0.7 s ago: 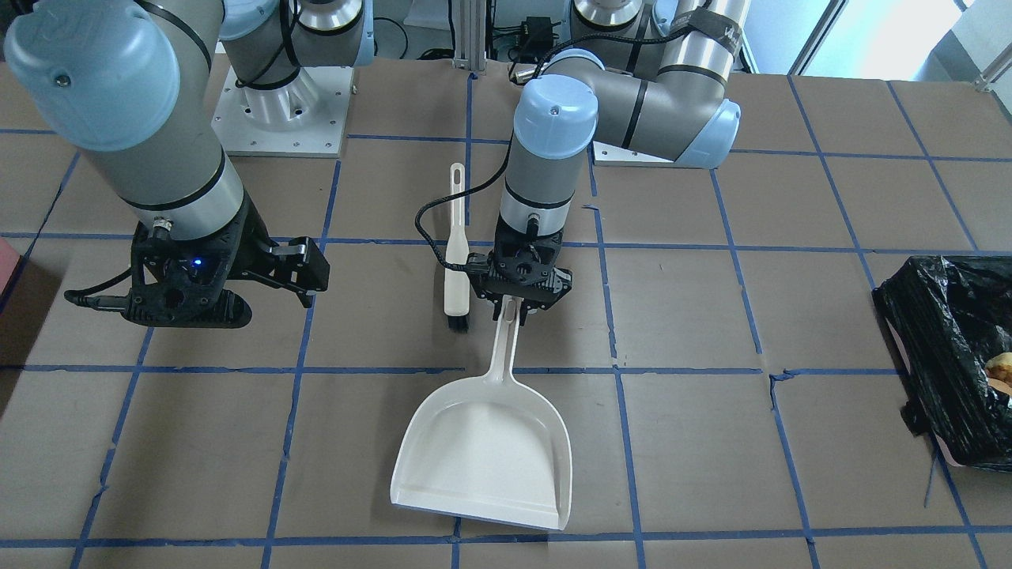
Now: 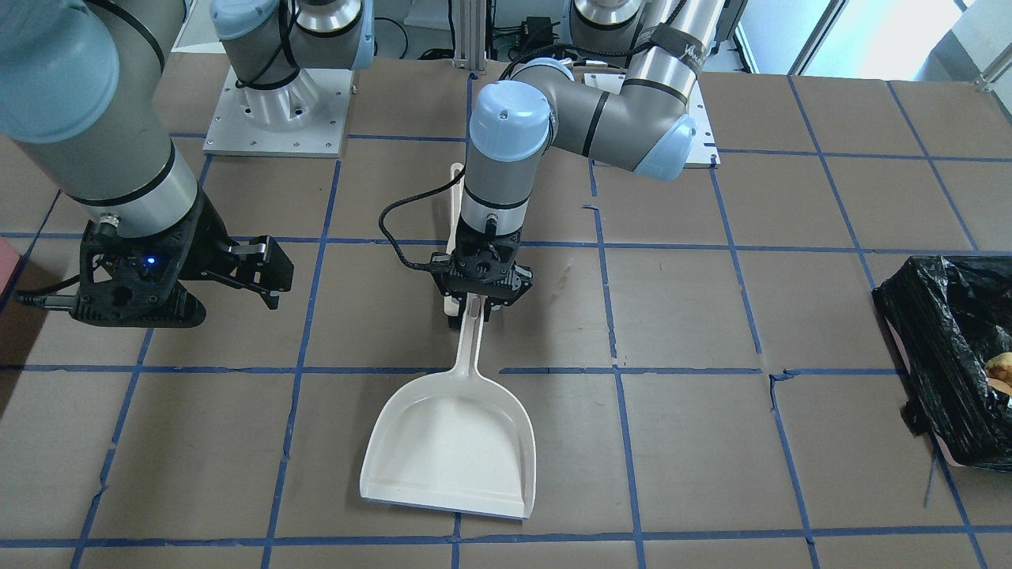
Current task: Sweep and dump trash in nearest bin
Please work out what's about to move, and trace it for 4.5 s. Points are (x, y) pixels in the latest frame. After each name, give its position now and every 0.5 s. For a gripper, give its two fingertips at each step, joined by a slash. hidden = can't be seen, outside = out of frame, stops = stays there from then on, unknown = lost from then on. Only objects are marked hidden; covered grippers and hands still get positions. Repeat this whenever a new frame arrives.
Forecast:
robot's left gripper: (484, 315)/(463, 312) (469, 316)/(448, 313) (492, 318)/(454, 313) (606, 291)/(541, 292) (739, 211)/(666, 212) (765, 194)/(688, 189) (733, 186)/(656, 179) (755, 182)/(676, 180) (750, 183)/(671, 181) (746, 186)/(668, 184)
robot's right gripper: (273, 303)/(188, 303) (273, 302)/(187, 301) (278, 303)/(194, 302) (280, 303)/(196, 303) (282, 302)/(198, 302) (283, 302)/(199, 302) (285, 301)/(202, 302) (284, 293)/(200, 293) (286, 253)/(196, 253) (301, 245)/(212, 245)

